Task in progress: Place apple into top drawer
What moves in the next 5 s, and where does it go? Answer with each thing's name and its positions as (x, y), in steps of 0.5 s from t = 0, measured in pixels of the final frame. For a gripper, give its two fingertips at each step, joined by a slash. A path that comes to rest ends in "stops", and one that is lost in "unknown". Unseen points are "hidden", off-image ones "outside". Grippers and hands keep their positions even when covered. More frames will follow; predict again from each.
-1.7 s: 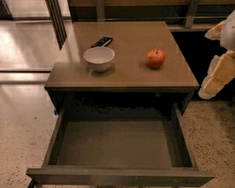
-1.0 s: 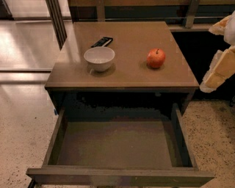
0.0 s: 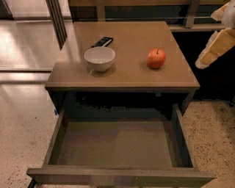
white gripper with tan fingers: (199, 65)/(212, 16) (188, 57)/(199, 14) (182, 54)/(194, 16) (179, 53)/(195, 19) (171, 50)/(188, 19) (164, 48)/(181, 20) (164, 49)/(181, 23) (162, 54)/(179, 32) (161, 56)/(176, 36) (158, 58)/(173, 38) (156, 59)/(171, 40)

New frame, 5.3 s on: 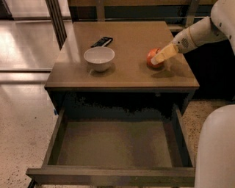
red apple: (156, 58) (156, 58) (156, 58) (157, 57) (157, 55) (158, 56) (162, 58) (173, 65) (179, 72) (182, 80) (180, 89)
white gripper with tan fingers: (153, 62)/(170, 43) (153, 63)/(169, 44) (152, 63)/(165, 47) (151, 63)/(161, 50) (151, 63)/(156, 53) (152, 64)/(157, 53) (156, 66)/(161, 55) (166, 73)/(170, 61) (171, 80)/(174, 68) (173, 87)/(176, 75) (171, 95)/(173, 84)

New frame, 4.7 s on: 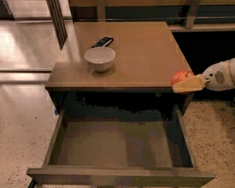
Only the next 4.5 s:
red apple: (183, 82) (178, 92) (172, 101) (167, 109) (163, 112) (160, 116) (160, 118) stops
white gripper with tan fingers: (174, 89)/(177, 77) (169, 98)/(171, 87) (163, 106)/(166, 96) (159, 114)/(161, 104) (155, 117)/(157, 108) (153, 120)/(155, 111) (153, 121)/(155, 113) stops

